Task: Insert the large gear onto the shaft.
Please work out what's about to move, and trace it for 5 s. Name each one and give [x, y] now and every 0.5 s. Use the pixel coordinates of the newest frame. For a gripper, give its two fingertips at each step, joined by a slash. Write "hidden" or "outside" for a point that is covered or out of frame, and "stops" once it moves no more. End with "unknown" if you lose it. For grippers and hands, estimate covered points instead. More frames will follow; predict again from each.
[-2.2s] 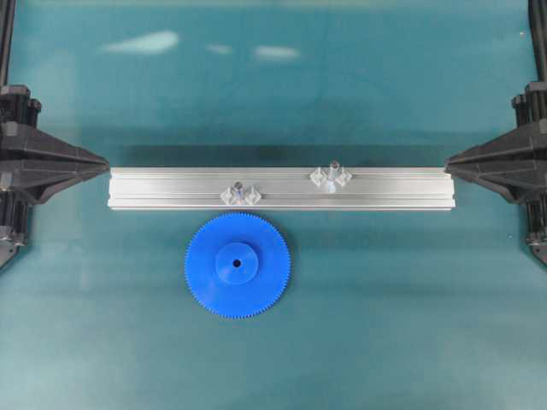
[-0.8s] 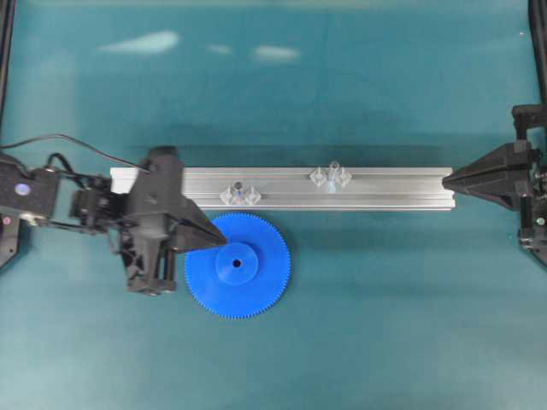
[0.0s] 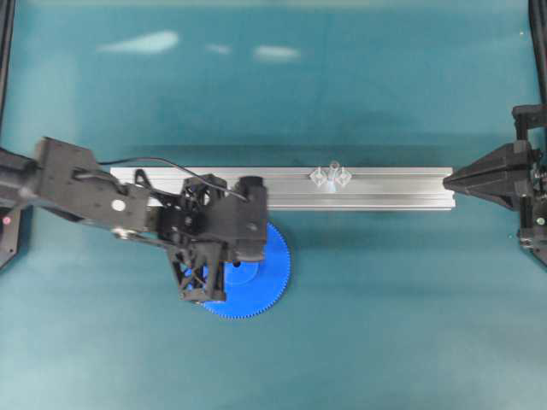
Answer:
large blue gear: [238, 265] [238, 265] [238, 265] [238, 265] [238, 265] [238, 265] [238, 264] [238, 263] [236, 267] [234, 271] [256, 263]
robot's left gripper: [242, 257]/[242, 261] [241, 264]/[241, 268] [236, 267]/[235, 271] [242, 262]/[240, 277] [244, 244]/[237, 299] [243, 239]/[236, 294] [244, 237]/[238, 292] [243, 238]/[243, 291] [244, 251]/[241, 297] [241, 250]/[238, 297] [260, 240]/[255, 290]

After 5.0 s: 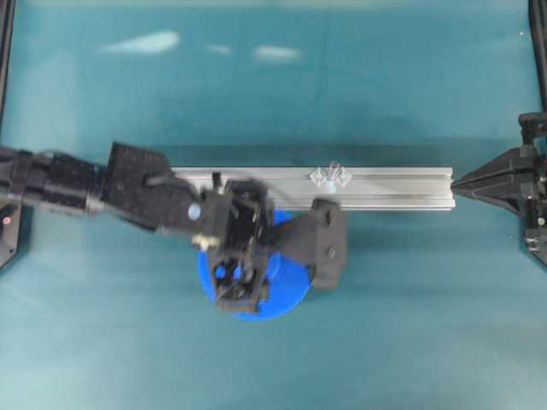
large blue gear: [255, 264] [281, 231] [308, 198] [334, 166] [335, 159] [335, 152] [336, 145] [337, 146] [340, 168] [338, 165] [335, 161]
robot's left gripper: [258, 242]/[253, 291] [294, 188]/[289, 239] [319, 148]/[314, 200] [340, 137]/[336, 187] [341, 142]/[338, 190] [344, 140]/[342, 186] [340, 119]/[340, 165] [341, 127]/[342, 173] [345, 149]/[345, 195] [329, 138]/[330, 183] [332, 137]/[334, 182]

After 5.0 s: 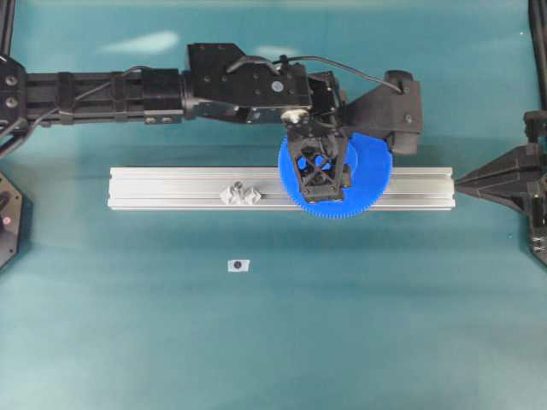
large blue gear: [335, 161] [336, 163] [336, 163] [333, 170] stops
robot's left gripper: [332, 137]/[333, 182] [340, 140]/[340, 186] [341, 141]/[341, 186] [340, 142]/[340, 195] [351, 146]/[350, 201] [353, 148]/[352, 202] [352, 148]/[351, 202] [351, 141]/[350, 197] [351, 137]/[350, 194] [350, 128]/[350, 185] [349, 126]/[349, 183]

